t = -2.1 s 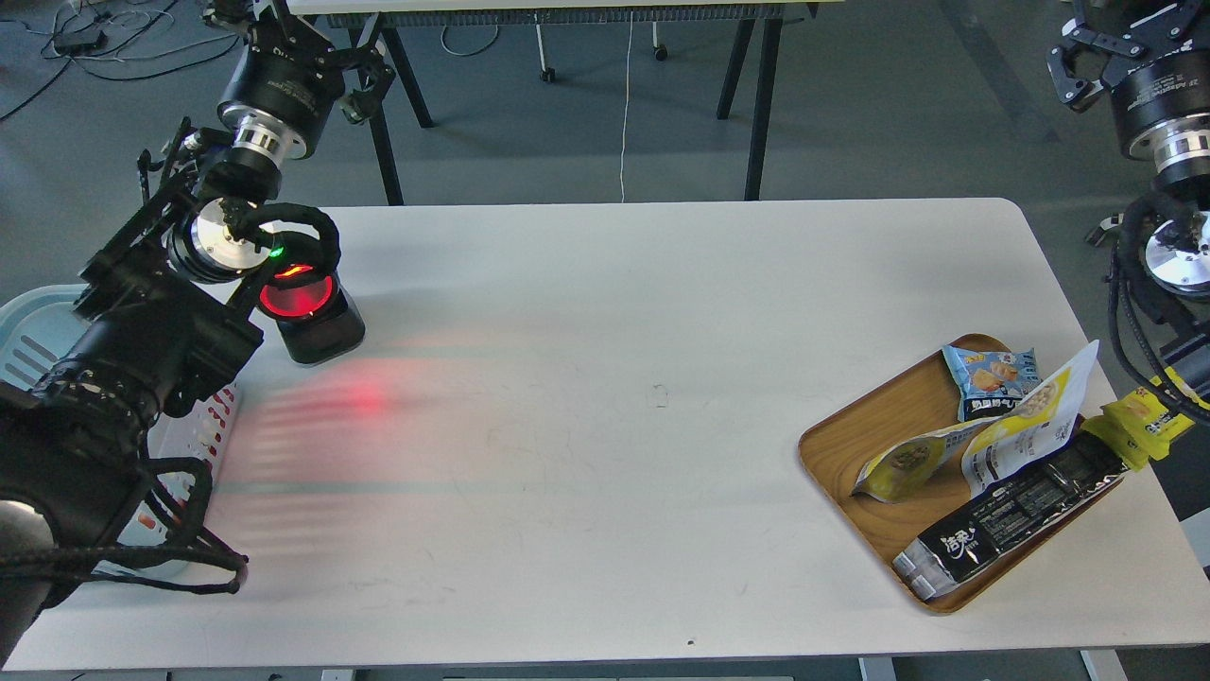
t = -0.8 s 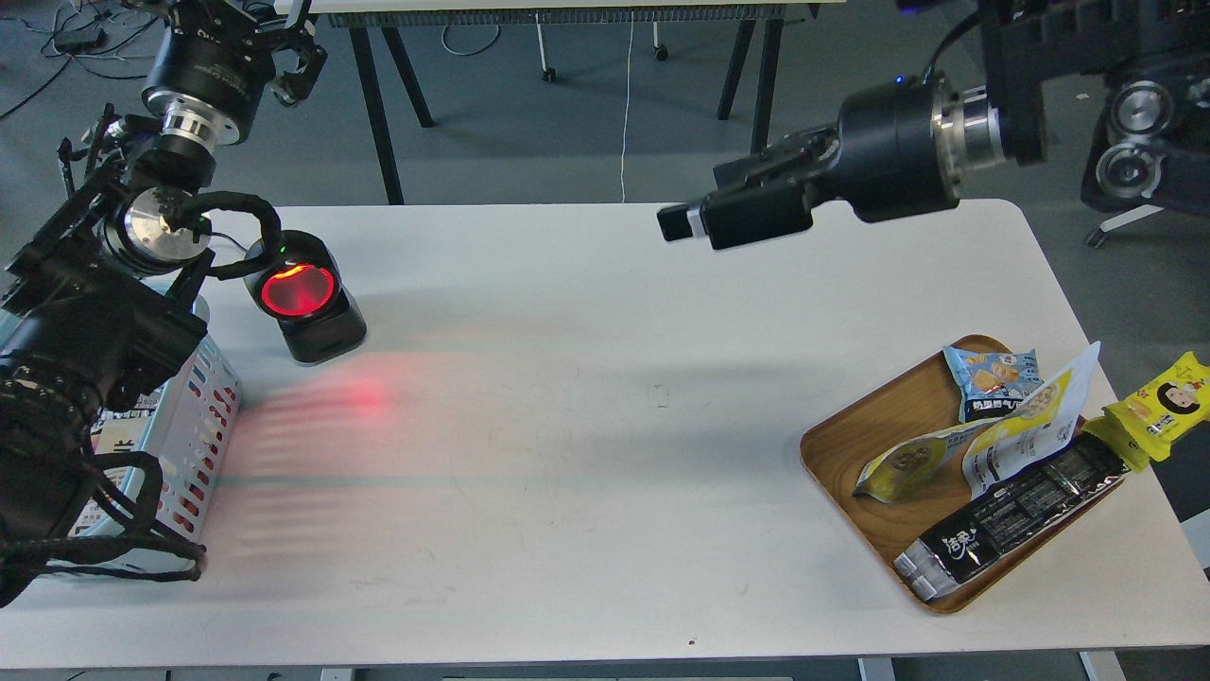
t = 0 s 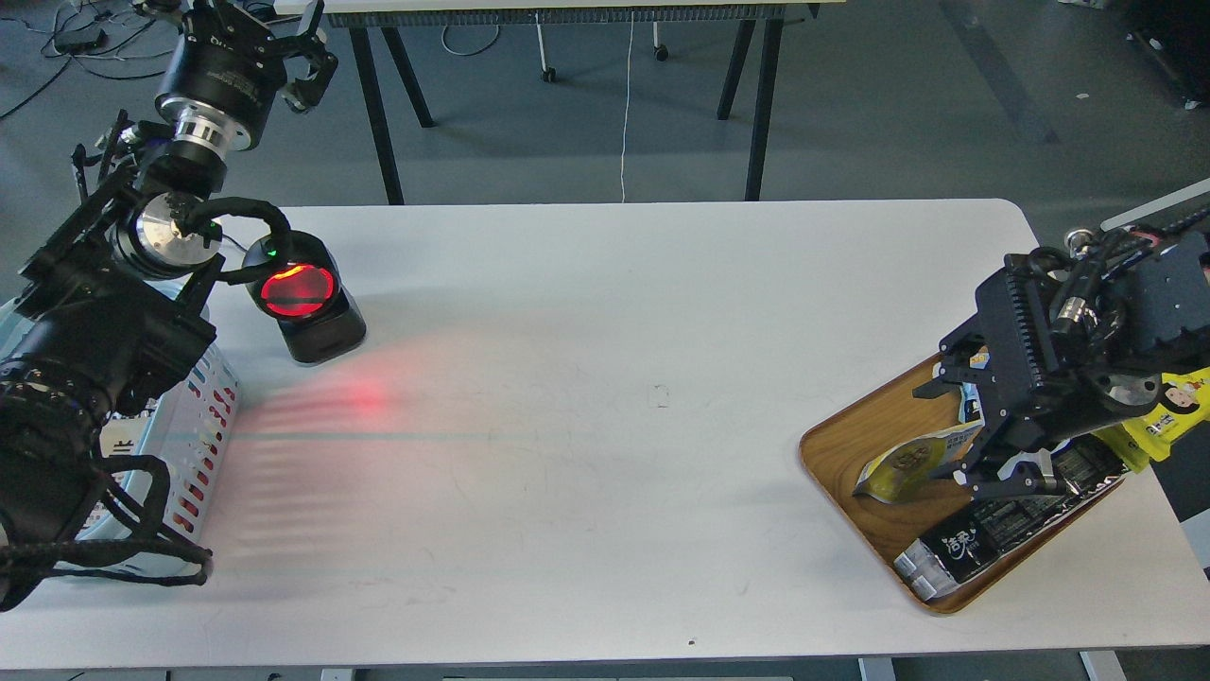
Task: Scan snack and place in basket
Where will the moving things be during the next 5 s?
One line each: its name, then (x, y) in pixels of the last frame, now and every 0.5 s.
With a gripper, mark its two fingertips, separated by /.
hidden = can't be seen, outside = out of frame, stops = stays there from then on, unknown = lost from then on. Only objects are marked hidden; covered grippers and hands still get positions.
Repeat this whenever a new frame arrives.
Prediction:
yellow and white snack pouch: (921, 460) (921, 465) (916, 465) (893, 451) (800, 380) (667, 346) (580, 374) (576, 399) stops
robot's left gripper: outside/(330, 19) outside/(332, 19) outside/(332, 18) outside/(332, 17) outside/(334, 18) outside/(347, 15) outside/(378, 18) outside/(377, 17) outside/(377, 12) outside outside/(632, 19)
robot's right gripper: (938, 473)/(926, 404) (984, 478)/(976, 427) (951, 470)/(947, 429) (940, 446)/(940, 446) (863, 358)/(863, 358) (711, 334)/(711, 334) (606, 359)/(606, 359) (587, 386)/(588, 369) (588, 351)/(600, 288) (759, 171)/(809, 149) outside/(986, 68)

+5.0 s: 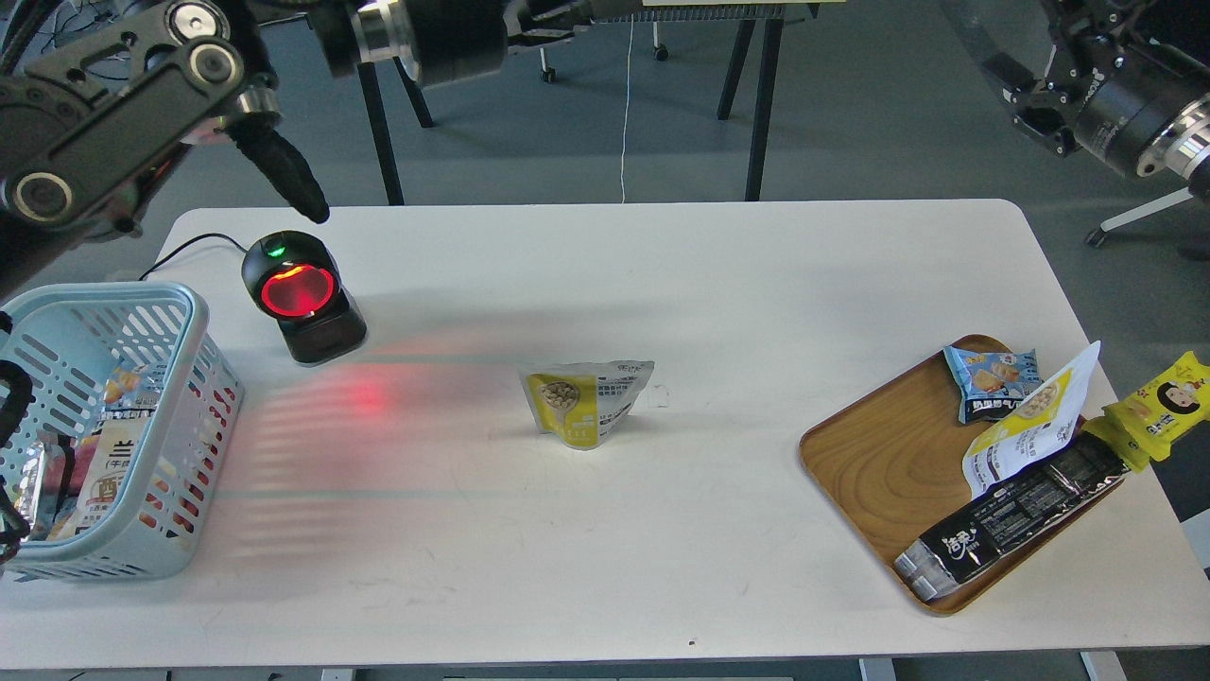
yellow and white snack pouch: (582, 401) (582, 401) (583, 401) (586, 396) (551, 372) (387, 333) (352, 325) (364, 329) (375, 333) (365, 339) (344, 327)
robot's left gripper: outside/(636, 23) (675, 347)/(636, 278) (608, 378)/(583, 330) (590, 375)/(588, 372) (565, 339)/(565, 339) (378, 315)/(378, 315) (346, 303)/(346, 303) (360, 306)/(360, 306) (375, 300)/(375, 300) (351, 311)/(351, 311) (333, 305)/(333, 305)
robot's right gripper: outside/(989, 69) (1079, 81)/(996, 152) (1081, 83)/(994, 151) (1076, 87)/(990, 155) (1098, 78)/(1009, 147) (1112, 69)/(1020, 139) (1106, 62)/(1014, 133) (1114, 57)/(1020, 127) stops

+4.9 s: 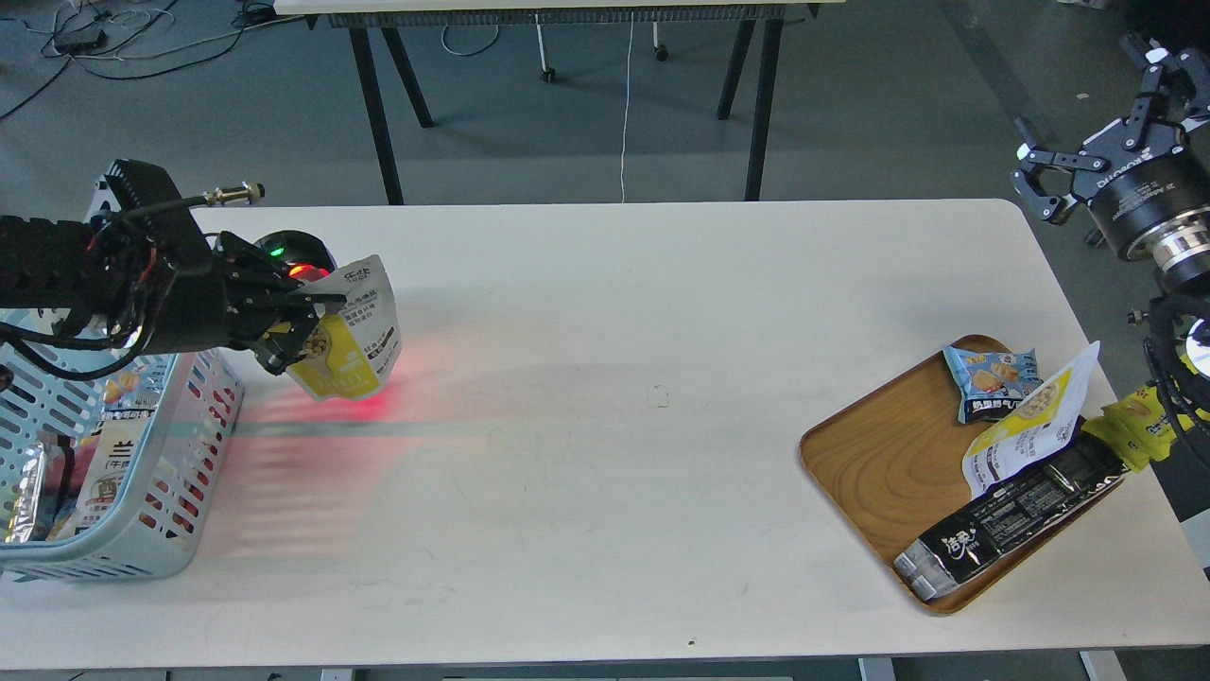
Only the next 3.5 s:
yellow and white snack pouch: (344, 329) (344, 306) (203, 210) (152, 280) (102, 351) (112, 365) stops
robot's left gripper: (333, 305)/(333, 305) (330, 280)/(330, 280) (176, 182)/(176, 182) outside (24, 283)/outside (56, 137)/outside outside outside/(243, 8)
robot's right gripper: (1116, 55)/(1020, 126) (1127, 48)/(1028, 120) (1126, 53)/(1028, 124) (1126, 54)/(1028, 125) (1128, 54)/(1029, 126) (1148, 27)/(1043, 100) outside (1130, 9)/(1022, 62)

